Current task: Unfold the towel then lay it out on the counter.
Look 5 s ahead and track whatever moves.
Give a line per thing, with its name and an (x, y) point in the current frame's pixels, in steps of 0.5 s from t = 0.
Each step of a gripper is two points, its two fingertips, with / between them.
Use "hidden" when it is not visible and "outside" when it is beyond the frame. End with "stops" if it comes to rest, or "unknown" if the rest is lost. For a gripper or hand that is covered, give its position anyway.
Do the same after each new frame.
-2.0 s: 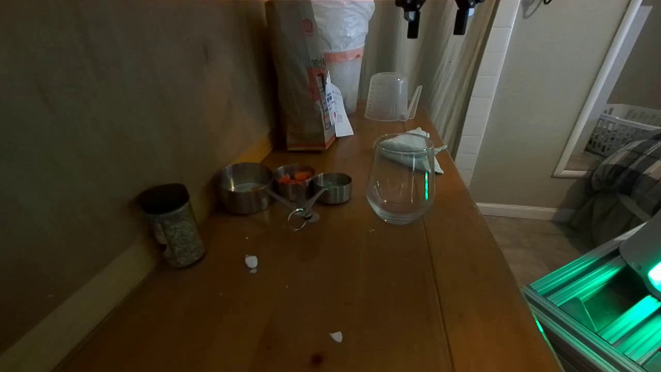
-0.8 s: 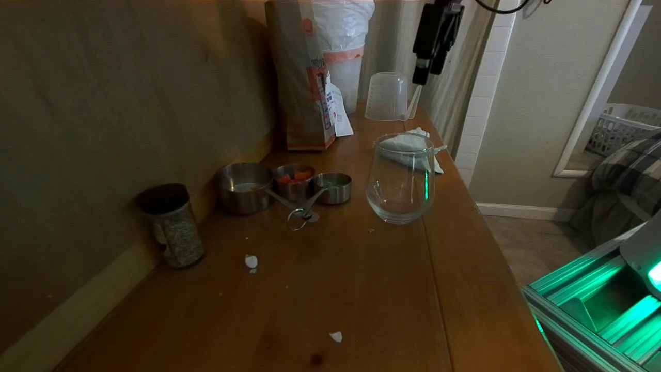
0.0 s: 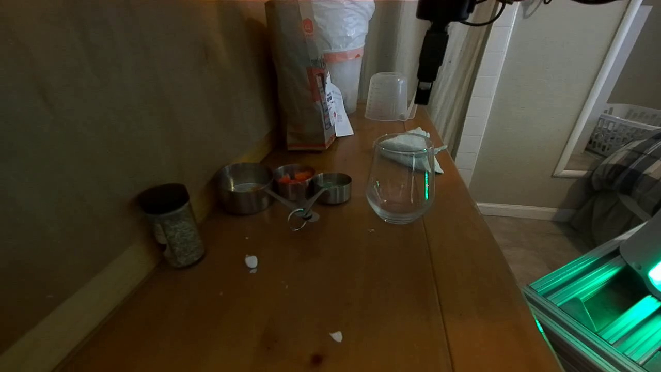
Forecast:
light blue towel: (411, 150) (411, 150) (411, 150) (411, 150) (409, 150) (407, 149) (405, 149) (401, 137) (398, 137) (398, 137) (398, 143)
gripper: (426, 90)/(421, 104) (438, 116)/(435, 129) (431, 119)/(435, 133) (433, 130)/(441, 145) (436, 146)/(443, 157) (435, 151)/(436, 153) (423, 136)/(424, 136) (410, 99)/(410, 100) (397, 94)/(396, 95) (389, 97)/(388, 98) (388, 99)/(381, 105)

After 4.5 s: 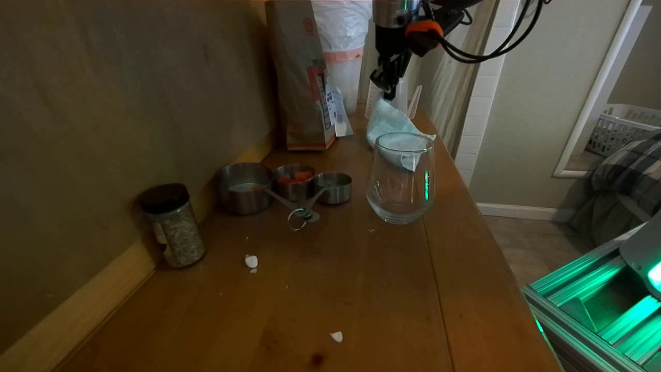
gripper: (389, 97)/(388, 98) (389, 99)/(380, 105) (405, 87)/(382, 100) (423, 107)/(395, 117) (433, 119)/(405, 125) (433, 127)/(406, 131) (430, 131)/(404, 134) (429, 133)/(402, 136) (428, 135)/(406, 137) (419, 139)/(413, 140) (422, 135)/(411, 136)

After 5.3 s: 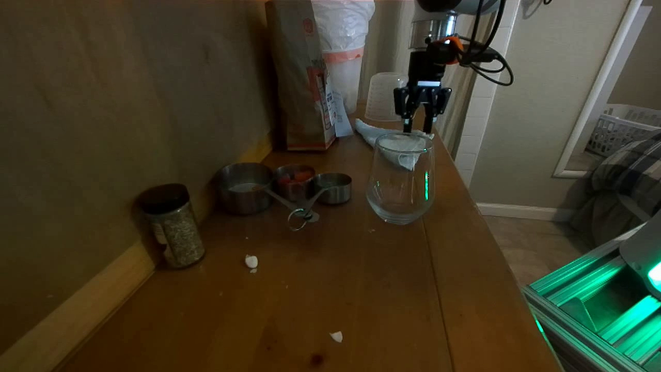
gripper: (426, 132)/(408, 134) (425, 132)/(408, 133) (422, 133)/(412, 134) (422, 132)/(412, 133) (417, 129)/(415, 129) (417, 123)/(415, 124) (424, 123)/(415, 125) (430, 129)/(415, 132) (423, 133)/(423, 133) (427, 131)/(419, 133) (433, 129)/(412, 133)

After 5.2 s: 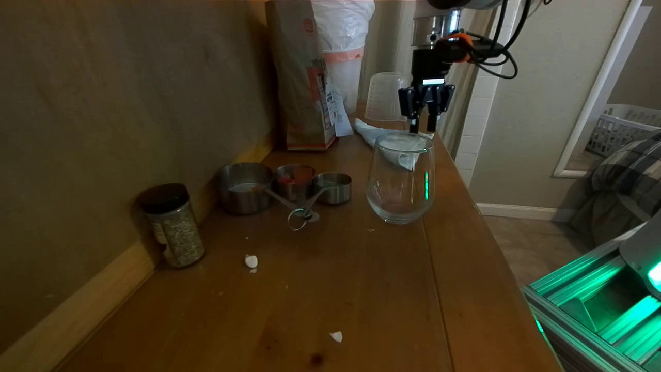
light blue towel: (397, 144) (397, 144) (396, 144) (395, 144) (396, 140) (396, 137) (389, 141) (383, 146) (379, 150) stops
gripper: (430, 131)/(414, 134) (424, 136)/(419, 137) (423, 135)/(417, 136) (418, 133)/(417, 133) (416, 119)/(415, 119) (413, 107)/(413, 107) (392, 108)/(391, 108) (372, 117)/(371, 117) (371, 124)/(359, 127) (382, 110)/(355, 112) (381, 123)/(366, 124)

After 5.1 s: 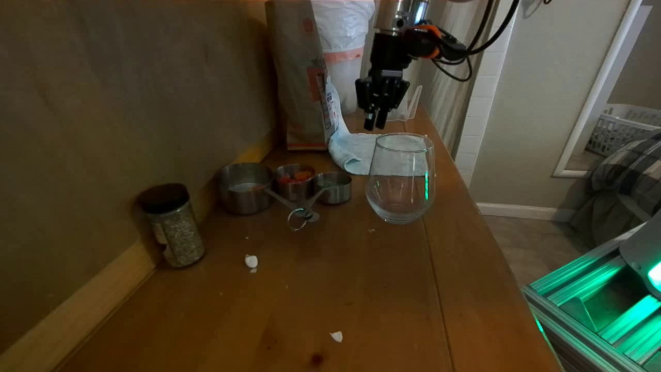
light blue towel: (378, 152) (378, 152) (378, 152) (381, 151) (387, 149) (400, 148) stops
gripper: (379, 128)/(368, 130) (387, 133)/(386, 134) (397, 142)/(395, 143) (404, 143)/(402, 144) (409, 140)/(407, 141) (419, 138)/(418, 139) (422, 133)/(415, 138) (419, 114)/(398, 123) (406, 132)/(378, 135) (392, 147)/(362, 144) (381, 151)/(351, 148)

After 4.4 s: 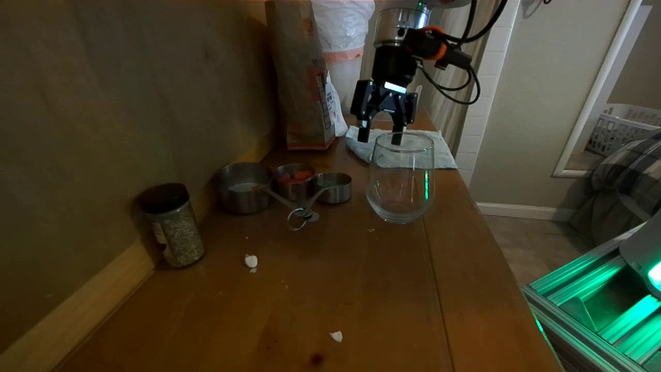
gripper: (394, 145)/(365, 143) (382, 150)/(352, 147) (380, 155)/(350, 152) (381, 152)/(352, 149) (388, 155)/(358, 152) (390, 156)/(360, 154) (388, 156)/(358, 153) (385, 157)/(354, 153) (378, 153)/(346, 147) (367, 151)/(333, 142) (360, 151)/(326, 140)

